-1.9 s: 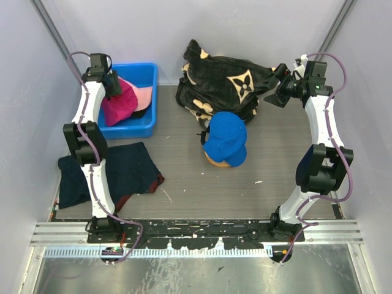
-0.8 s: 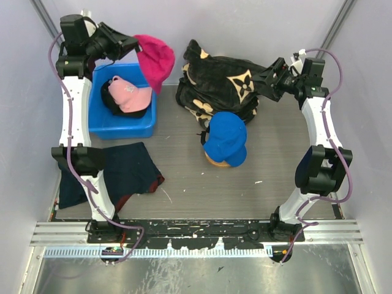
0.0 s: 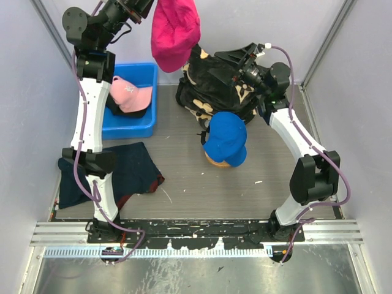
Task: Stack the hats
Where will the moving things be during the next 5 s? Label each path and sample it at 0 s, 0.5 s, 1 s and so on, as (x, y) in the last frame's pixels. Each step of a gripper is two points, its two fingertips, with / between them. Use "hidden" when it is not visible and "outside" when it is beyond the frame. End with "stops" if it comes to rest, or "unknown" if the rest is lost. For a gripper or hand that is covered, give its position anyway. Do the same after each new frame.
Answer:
magenta cap: (175, 32) (173, 32) (173, 33) (174, 34) (173, 33) (173, 33) (174, 35) (171, 42) (182, 51) (204, 68) (215, 82)
robot's left gripper: outside outside outside outside outside outside outside outside (159, 11)/(156, 7) (171, 57)/(169, 53) (177, 100)/(173, 90)
robot's right gripper: (214, 55)/(209, 70) (202, 54)/(193, 66) (194, 58)/(185, 68) (191, 58)/(179, 66) (189, 57)/(176, 65) (188, 59)/(176, 66) (185, 59)/(172, 66) (175, 59)/(170, 62) (208, 68)/(208, 68) (233, 78)/(232, 78) (244, 81)/(244, 81)

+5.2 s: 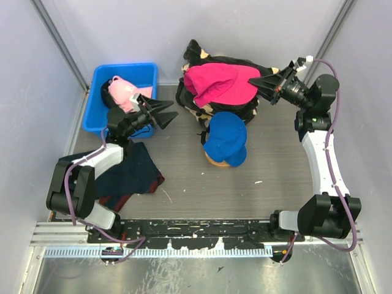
magenta cap: (221, 83) (225, 76) (229, 84) (230, 87) (229, 93) (225, 106) (220, 120) (216, 129) (219, 129) (219, 127) (222, 130)
robot's left gripper: (177, 112)/(173, 102) (182, 125)/(180, 116) (196, 140)/(196, 133) (200, 144)/(203, 138) (206, 141)/(209, 136) (206, 144)/(206, 144) (204, 155)/(204, 155) (206, 151)/(206, 151) (207, 150)/(207, 150) (205, 157)/(205, 157) (205, 157)/(205, 157)
robot's right gripper: (248, 81)/(248, 81) (257, 75)/(257, 75) (257, 81)/(257, 81) (258, 83)/(258, 83) (258, 86)/(258, 86) (249, 103)/(248, 103) (245, 114)/(245, 114) (237, 124)/(237, 124) (244, 125)/(244, 125) (244, 120)/(244, 120) (246, 129)/(246, 129)

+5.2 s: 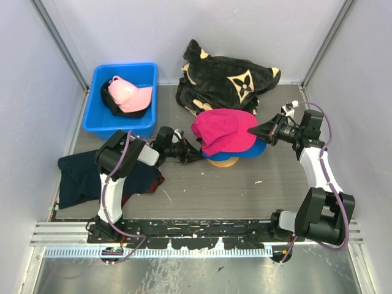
blue cap: (231, 139) (229, 139) (225, 138) stops
robot's left gripper: (205, 157)/(205, 157) (205, 157)/(205, 157) (205, 156)/(205, 156) (206, 155)/(206, 155) (192, 146)/(193, 142) (192, 141)/(192, 136) (198, 136)/(198, 130) (199, 136)/(199, 136) (197, 145)/(197, 145) (196, 150)/(196, 150) (198, 146)/(198, 144)
robot's right gripper: (249, 132)/(249, 132) (252, 134)/(252, 134) (253, 140)/(253, 140) (251, 131)/(251, 131) (249, 133)/(250, 133) (249, 134)/(249, 134) (249, 134)/(249, 134) (248, 133)/(249, 134) (248, 130)/(252, 139) (256, 131)/(262, 141) (264, 122)/(272, 131)

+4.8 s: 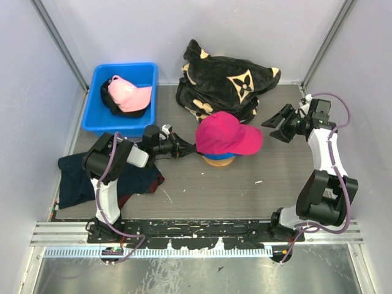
black cap with white logo: (124, 100) (124, 100) (124, 100) hidden (99, 96) (104, 99) stops
light pink cap: (130, 96) (130, 96) (130, 96) hidden (105, 92) (109, 94) stops
blue plastic bin: (122, 100) (122, 100) (110, 98) (85, 92) (93, 96) (100, 100) stops
robot's left gripper: (197, 148)/(197, 148) (195, 141)/(196, 137) (187, 140)/(187, 134) (152, 102)/(154, 94) (168, 114)/(170, 107) (179, 124)/(178, 118) (200, 106)/(198, 100) (159, 78)/(161, 70) (109, 83)/(114, 73) (89, 94)/(95, 84) (82, 107)/(89, 98)
robot's right gripper: (263, 125)/(270, 134) (264, 119)/(271, 128) (259, 118)/(267, 126) (259, 108)/(267, 117) (257, 108)/(265, 117) (258, 109)/(266, 117) (258, 109)/(266, 118) (254, 109)/(262, 117) (249, 104)/(258, 113) (252, 108)/(262, 118) (252, 109)/(262, 119)

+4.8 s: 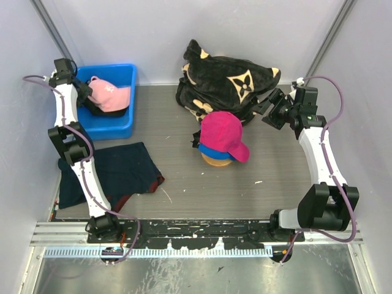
black cap with white logo: (103, 100) (103, 99) (101, 97) (105, 85) (105, 66) (131, 54) (152, 51) (157, 56) (162, 61) (161, 63) (196, 37)
light pink cap: (108, 96) (108, 95) (107, 92) (115, 85) (116, 83) (111, 92) (109, 98) stops
robot's left gripper: (83, 104)/(89, 95) (87, 112)/(93, 103) (92, 103)/(92, 103) (93, 74)/(93, 74) (111, 66)/(111, 66) (121, 41)/(121, 41) (150, 44)/(150, 44) (149, 46)/(149, 46) (160, 53)/(160, 53) (158, 53)/(158, 53) (129, 39)/(126, 22)
robot's right gripper: (252, 109)/(262, 119) (251, 110)/(261, 120) (248, 107)/(258, 117) (247, 91)/(257, 101) (232, 88)/(241, 96) (196, 93)/(208, 90) (179, 111)/(194, 94) (180, 102)/(199, 83) (175, 101)/(188, 85) (181, 91)/(182, 91) (200, 62)/(201, 62)

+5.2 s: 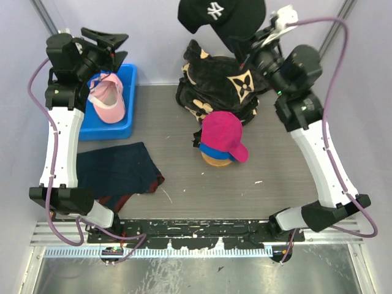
black cap with white logo: (224, 17) (216, 36) (213, 67) (221, 83) (222, 93) (225, 85) (227, 83) (227, 83) (226, 86) (223, 98) (220, 109)
robot's left gripper: (127, 51)/(127, 35) (141, 94)/(144, 82) (155, 110)/(157, 99) (184, 125)/(187, 118) (186, 133)/(190, 127) (190, 136)/(194, 129) (195, 141)/(200, 134) (196, 139)/(199, 135) (199, 139)/(199, 139) (198, 145)/(198, 145) (196, 148)/(196, 148)
robot's right gripper: (228, 38)/(229, 38) (232, 45)/(232, 46) (231, 72)/(231, 72) (242, 91)/(241, 92) (241, 102)/(240, 102) (247, 91)/(246, 91) (247, 91)/(247, 91) (247, 91)/(247, 92) (247, 92)/(247, 93) (243, 104)/(242, 104) (237, 118)/(237, 119)

